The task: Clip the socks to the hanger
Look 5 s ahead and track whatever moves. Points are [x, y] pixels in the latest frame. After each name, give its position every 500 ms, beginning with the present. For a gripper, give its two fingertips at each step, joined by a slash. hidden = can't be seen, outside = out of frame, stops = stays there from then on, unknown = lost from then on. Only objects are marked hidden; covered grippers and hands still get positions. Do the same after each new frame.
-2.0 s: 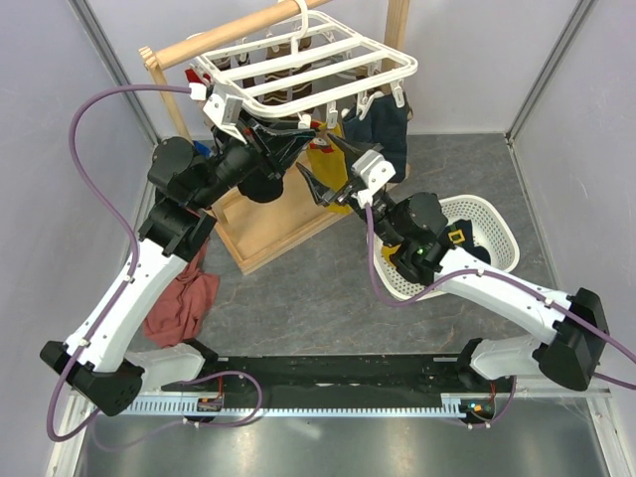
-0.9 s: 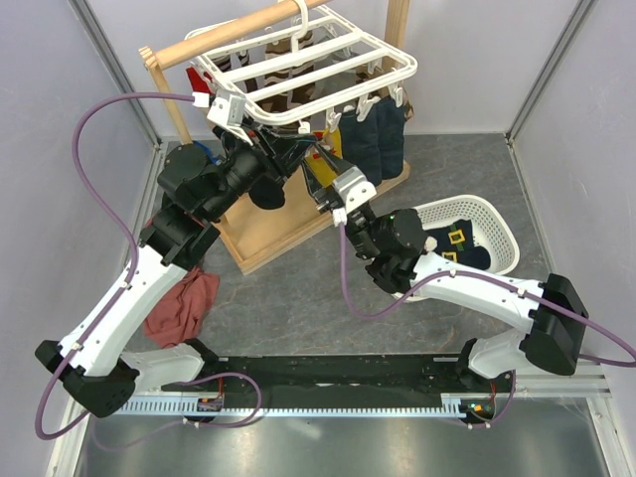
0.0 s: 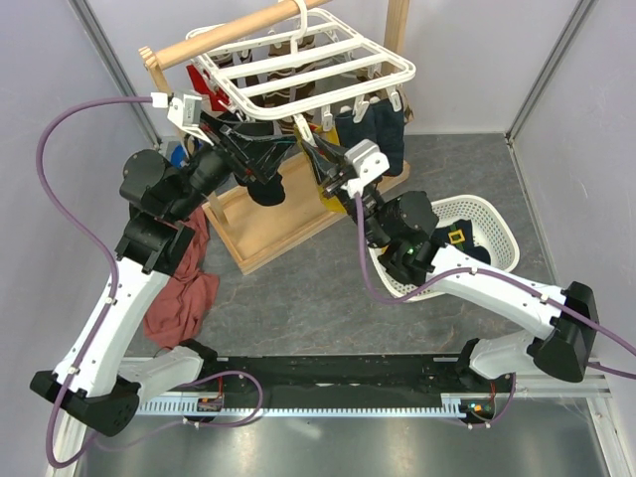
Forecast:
yellow sock with bear face: [413, 261] [413, 261] [413, 261] [413, 261] [413, 261] [413, 261] [413, 261] [413, 261] [413, 261] [414, 261] [418, 248]
robot's left gripper: [272, 124]/[294, 135] [284, 122]/[303, 133] [276, 121]/[295, 130] [274, 131]/[292, 137] [277, 127]/[288, 128] [281, 128]/[281, 128] stops
robot's right gripper: [304, 140]/[309, 136] [303, 139]/[307, 136] [291, 148]/[295, 144] [288, 152]/[292, 147] [287, 153]/[291, 149] [286, 157]/[294, 147] [325, 172]/[353, 152] [397, 214]/[426, 208] [419, 255]/[437, 256] [414, 264]/[421, 264] [423, 237]/[423, 237]

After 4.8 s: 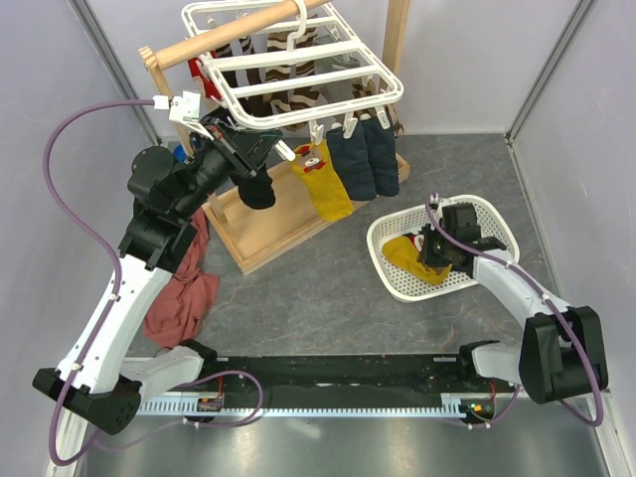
yellow sock with bear face: [414, 260] [423, 229] [410, 260] [410, 266] [408, 264] [411, 254] [403, 237] [366, 219] [326, 211] [315, 197] [316, 190]
robot's right gripper: [419, 260]/[419, 260] [422, 214]/[422, 214] [408, 257]/[415, 255] [429, 248]/[439, 253] [433, 266]/[443, 273] [441, 261]/[441, 261] [425, 211]/[425, 211] [362, 188]/[362, 188] [316, 172]/[316, 172] [306, 162]/[306, 162] [306, 156]/[306, 156]

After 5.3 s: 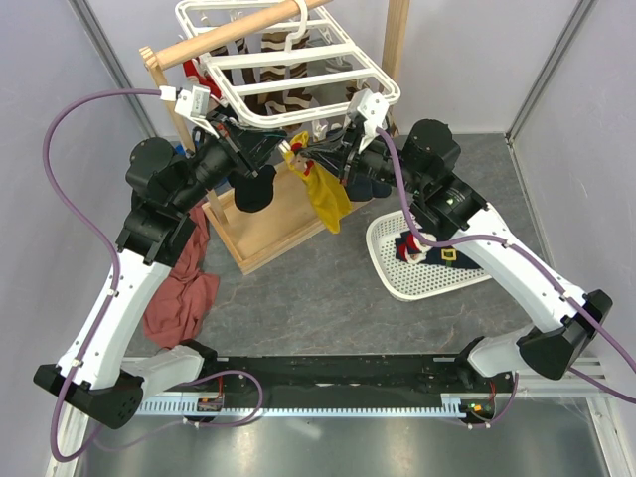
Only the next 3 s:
yellow sock with bear face: [316, 185] [313, 190] [281, 178] [265, 177] [260, 174] [254, 175] [259, 172]
white plastic clip hanger: [287, 59] [301, 64] stops
robot's left gripper: [284, 131]/[284, 132] [274, 137]/[293, 144] [218, 168]/[247, 184] [147, 243]/[181, 246] [149, 260]/[182, 252] [169, 264]/[202, 257] [172, 264]/[205, 258]
robot's right gripper: [303, 150]/[303, 150] [300, 149]/[300, 148] [318, 170]/[340, 142] [420, 202]/[461, 194] [475, 227]/[515, 235] [485, 233]/[524, 244] [485, 234]/[524, 245]

